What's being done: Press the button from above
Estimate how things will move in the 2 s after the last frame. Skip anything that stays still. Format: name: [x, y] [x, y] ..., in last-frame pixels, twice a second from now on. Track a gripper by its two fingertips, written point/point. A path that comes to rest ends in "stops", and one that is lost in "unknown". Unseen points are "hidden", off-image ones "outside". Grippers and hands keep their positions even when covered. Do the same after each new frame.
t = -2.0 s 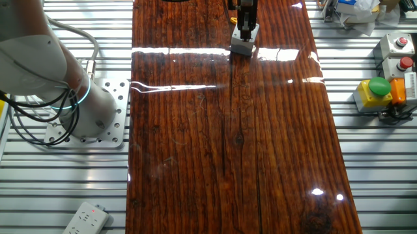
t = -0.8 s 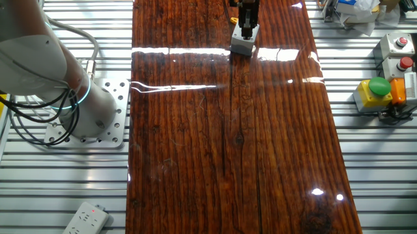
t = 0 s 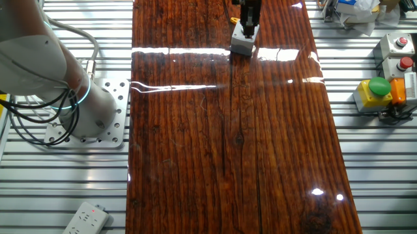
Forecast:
gripper: [250, 27]/[249, 37] [255, 27]/[255, 38] [263, 30]/[263, 36] [267, 30]/[267, 36] [266, 36]/[266, 37]

